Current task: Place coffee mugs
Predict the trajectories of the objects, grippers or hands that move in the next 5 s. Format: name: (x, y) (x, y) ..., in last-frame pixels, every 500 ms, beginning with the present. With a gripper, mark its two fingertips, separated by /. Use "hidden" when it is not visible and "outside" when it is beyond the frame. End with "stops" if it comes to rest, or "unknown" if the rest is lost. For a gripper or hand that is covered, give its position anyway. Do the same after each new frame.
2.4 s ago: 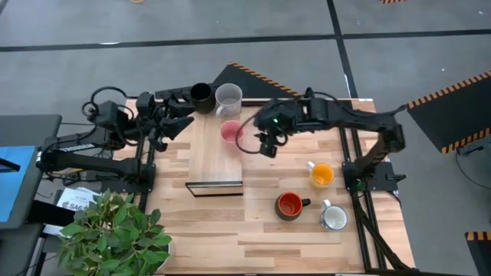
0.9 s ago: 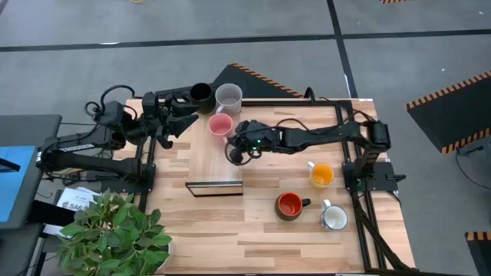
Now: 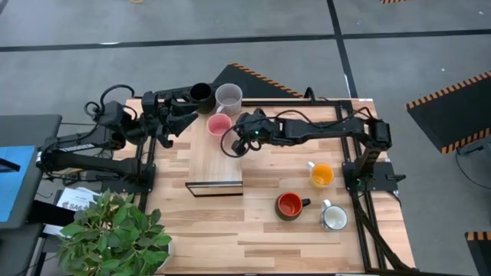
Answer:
pink mug: (219, 127) (215, 127) (213, 128) (213, 128) (212, 128) (211, 127) (207, 125) (203, 123) stops
robot's right gripper: (234, 128)/(234, 128) (228, 126)/(228, 126) (225, 125)/(225, 125) (231, 125)/(231, 125) (252, 140)/(252, 139) (226, 138)/(226, 137) (213, 136)/(213, 136) (215, 132)/(215, 132) (266, 150)/(266, 150) (317, 159)/(318, 157) (326, 172)/(334, 166)

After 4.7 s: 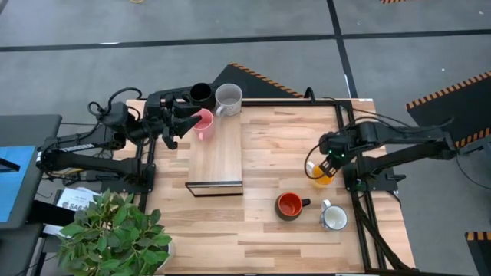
yellow mug with white handle: (321, 176) (321, 176) (308, 163) (285, 149) (261, 140) (236, 130) (234, 129) stops
robot's left gripper: (201, 107)/(201, 115) (201, 107)/(201, 115) (201, 108)/(202, 116) (201, 106)/(202, 114) (201, 106)/(201, 114) (201, 106)/(201, 114) (201, 106)/(201, 114) (201, 106)/(201, 114) (201, 108)/(202, 116) (215, 132)/(215, 142) (218, 134)/(218, 143)
robot's right gripper: (328, 164)/(332, 160) (325, 173)/(333, 167) (320, 166)/(321, 165) (274, 135)/(274, 134) (245, 124)/(246, 124) (245, 123)/(245, 122) (240, 124)/(241, 122) (238, 123)/(243, 115) (261, 124)/(265, 114) (289, 148)/(294, 140) (291, 157)/(295, 150)

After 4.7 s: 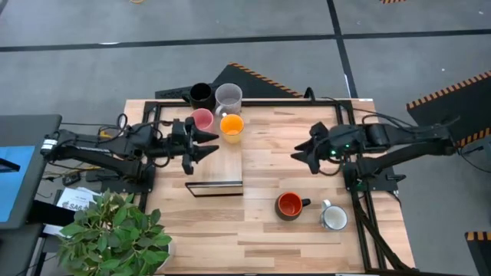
dark mug with red interior: (290, 206) (290, 206) (290, 206) (290, 206) (283, 199) (262, 182) (242, 165) (233, 163) (231, 162) stops
robot's left gripper: (219, 136)/(219, 145) (218, 134)/(218, 144) (218, 133)/(219, 142) (218, 133)/(219, 142) (218, 133)/(219, 142) (217, 130)/(218, 138) (201, 115)/(201, 124) stops
robot's right gripper: (291, 156)/(295, 149) (288, 171)/(290, 165) (291, 207)/(293, 197) (290, 209)/(292, 199) (290, 197)/(293, 186) (291, 198)/(292, 193) (253, 155)/(254, 154) (237, 152)/(238, 150) (235, 151)/(237, 146) (229, 151)/(234, 140) (262, 150)/(265, 139)

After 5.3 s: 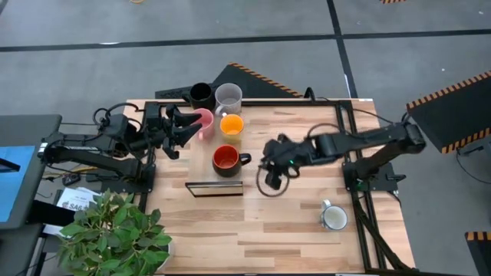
dark mug with red interior: (228, 161) (221, 161) (215, 160) (209, 160) (205, 160) (200, 160) stops
white and blue patterned mug: (333, 217) (333, 217) (333, 217) (333, 217) (333, 217) (333, 217) (333, 217) (333, 217) (333, 217) (306, 198) (258, 164)
robot's right gripper: (259, 167)/(261, 161) (246, 165)/(246, 165) (241, 160)/(241, 160) (226, 164)/(226, 164) (213, 164)/(213, 164) (250, 171)/(250, 171) (325, 192)/(326, 190) (339, 211)/(347, 205) (339, 214)/(347, 206) (316, 198)/(317, 198) (264, 146)/(265, 146)

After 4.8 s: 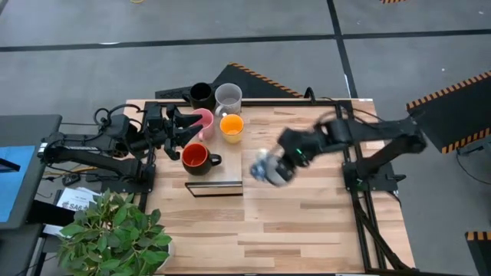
white and blue patterned mug: (267, 169) (244, 157) (241, 161) (232, 158) (230, 158) (230, 158) (230, 158) (229, 157) stops
robot's left gripper: (202, 116)/(202, 124) (202, 115)/(202, 124) (202, 115)/(202, 124) (202, 115)/(202, 124) (202, 115)/(202, 124) (202, 115)/(202, 124) (202, 115)/(202, 124) (202, 115)/(202, 124) (201, 117)/(202, 126) (200, 122)/(200, 122) (190, 129)/(190, 129)
robot's right gripper: (280, 164)/(280, 163) (254, 148)/(255, 147) (250, 153)/(250, 152) (239, 154)/(243, 147) (227, 150)/(231, 143) (254, 159)/(255, 153) (245, 169)/(245, 168) (238, 163)/(238, 163) (256, 162)/(256, 161) (279, 148)/(279, 148) (281, 148)/(281, 148)

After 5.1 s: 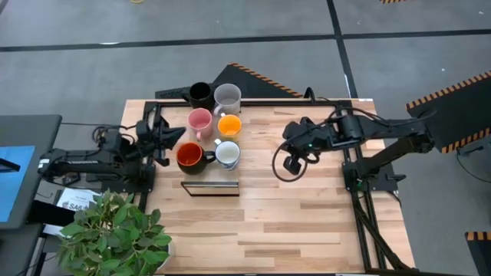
pink mug: (200, 123) (200, 123) (200, 123) (200, 123) (200, 123) (200, 123) (201, 123) (204, 122) (209, 121) stops
yellow mug with white handle: (229, 128) (229, 128) (229, 128) (229, 128) (229, 128) (229, 128) (230, 128) (233, 126) (238, 124) stops
dark mug with red interior: (193, 159) (193, 159) (193, 159) (193, 159) (193, 159) (193, 159) (193, 159) (198, 158) (206, 157) (213, 157) (214, 157)
white and blue patterned mug: (227, 155) (227, 155) (227, 155) (227, 155) (227, 155) (228, 155) (229, 154) (233, 152) (240, 150) (247, 149) (249, 149)
wooden shelf with black frame: (213, 149) (213, 149) (213, 149) (213, 149) (213, 149) (213, 149) (214, 148) (217, 147) (223, 146) (226, 146) (227, 146)
robot's left gripper: (187, 129)/(187, 129) (182, 136)/(182, 136) (179, 137)/(179, 137) (182, 134)/(182, 134) (186, 144)/(186, 144) (189, 162)/(189, 162) (190, 169)/(190, 169) (193, 168)/(193, 168) (200, 166)/(200, 166) (204, 160)/(204, 160) (201, 160)/(201, 160)

